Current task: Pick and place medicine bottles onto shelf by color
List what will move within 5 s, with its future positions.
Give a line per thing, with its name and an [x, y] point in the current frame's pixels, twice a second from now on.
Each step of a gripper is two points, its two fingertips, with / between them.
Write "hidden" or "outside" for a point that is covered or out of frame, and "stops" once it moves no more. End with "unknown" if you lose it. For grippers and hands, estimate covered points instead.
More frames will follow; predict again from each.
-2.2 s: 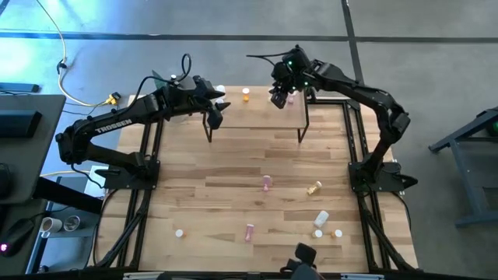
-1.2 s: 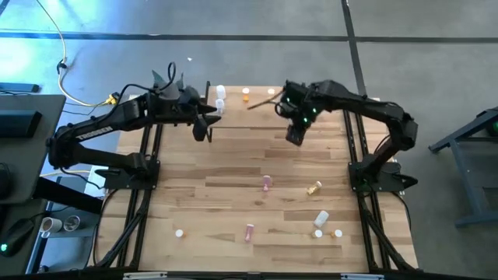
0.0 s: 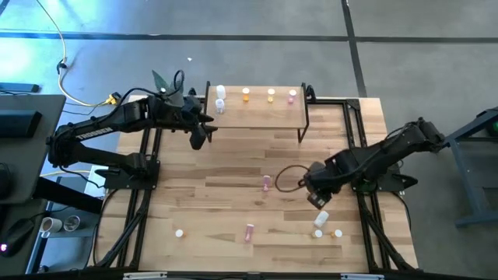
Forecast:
white medicine bottle: [321, 219] [321, 219] [321, 219] [321, 219] [320, 219] [319, 219] [317, 219] [301, 207] [280, 187] [262, 163] [252, 144]
robot's left gripper: [214, 122]/[217, 130] [215, 140]/[218, 148] [215, 143]/[219, 150] [215, 143]/[219, 150] [215, 141]/[219, 148] [215, 140]/[219, 147] [215, 140]/[219, 147] [215, 139]/[218, 148] [215, 146]/[215, 156] [220, 144]/[219, 158] [235, 140]/[235, 155]
robot's right gripper: [321, 197]/[326, 192] [329, 203]/[333, 194] [332, 216]/[327, 206] [327, 221]/[320, 211] [327, 222]/[320, 213] [327, 222]/[320, 213] [323, 222]/[319, 215] [308, 211]/[307, 204] [279, 193]/[281, 186] [258, 165]/[261, 158] [249, 150]/[251, 143]

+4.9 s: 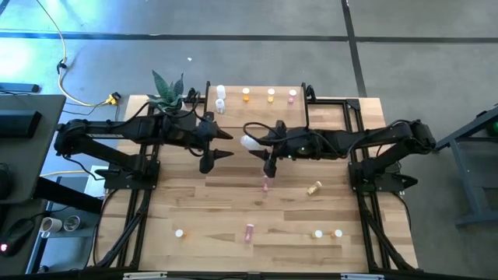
white medicine bottle: [251, 143] [253, 148] [252, 156] [251, 157] [251, 159] [250, 159] [247, 152] [236, 136] [221, 117] [216, 110] [218, 111]
robot's left gripper: [233, 140]/[234, 154] [240, 142]/[241, 156] [243, 149]/[244, 162] [247, 150]/[247, 163] [247, 155]/[247, 163] [247, 155]/[247, 163] [246, 148]/[246, 155] [233, 129]/[234, 136] [209, 106]/[212, 113] [212, 108]/[216, 114] [216, 115]/[220, 121]
robot's right gripper: [249, 151]/[252, 143] [252, 156]/[254, 148] [251, 163]/[253, 156] [251, 164]/[253, 158] [251, 165]/[253, 158] [251, 165]/[253, 158] [250, 160]/[254, 150] [257, 141]/[261, 131] [264, 123]/[270, 114] [268, 114]/[274, 106] [269, 113]/[275, 104]

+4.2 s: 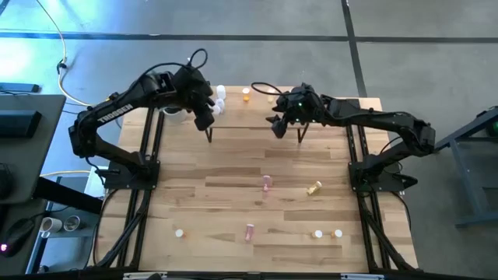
robot's left gripper: [209, 105]/[212, 111] [216, 112]/[219, 117] [216, 115]/[220, 121] [216, 115]/[219, 121] [217, 114]/[220, 120] [217, 113]/[220, 120] [216, 111]/[219, 119] [214, 109]/[218, 117] [208, 106]/[213, 113] [210, 121]/[213, 128] [209, 142]/[211, 150]
robot's right gripper: [266, 119]/[272, 110] [269, 113]/[275, 104] [269, 113]/[275, 104] [269, 113]/[275, 104] [269, 113]/[275, 104] [269, 114]/[275, 105] [270, 115]/[276, 106] [270, 114]/[276, 106] [269, 118]/[275, 109] [267, 136]/[273, 129] [275, 164]/[284, 161]

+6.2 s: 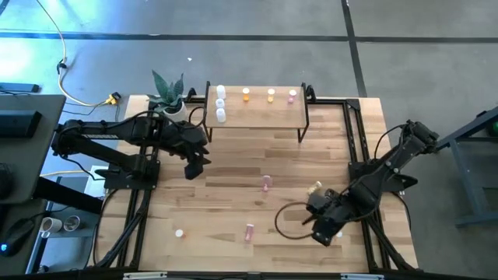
robot's left gripper: [208, 154]/[210, 162] [208, 154]/[211, 164] [208, 154]/[211, 163] [208, 154]/[211, 163] [208, 154]/[210, 163] [208, 154]/[210, 163] [208, 148]/[210, 157] [204, 137]/[207, 146] [202, 131]/[206, 140] stops
robot's right gripper: [313, 230]/[317, 218] [320, 239]/[318, 226] [319, 242]/[317, 229] [318, 241]/[317, 229] [318, 239]/[317, 230] [317, 238]/[316, 232] [297, 229]/[298, 223] [272, 190]/[274, 185] [267, 137]/[269, 133] [276, 97]/[279, 93] [278, 94]/[281, 90]

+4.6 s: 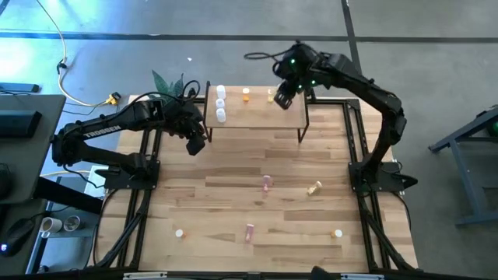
yellow bottle with white cap: [279, 90] [277, 92] [272, 102] [272, 104] stops
robot's right gripper: [278, 92]/[281, 88] [278, 98]/[280, 94] [273, 109]/[274, 105] stops

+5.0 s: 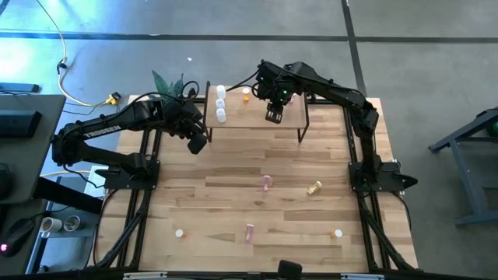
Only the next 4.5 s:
robot's right gripper: [271, 110]/[273, 104] [272, 110]/[273, 104] [271, 110]/[273, 104] [271, 110]/[273, 104] [271, 109]/[273, 102] [272, 109]/[273, 103] [272, 109]/[274, 100] [272, 109]/[275, 100] [278, 113]/[281, 105] [282, 121]/[286, 113]

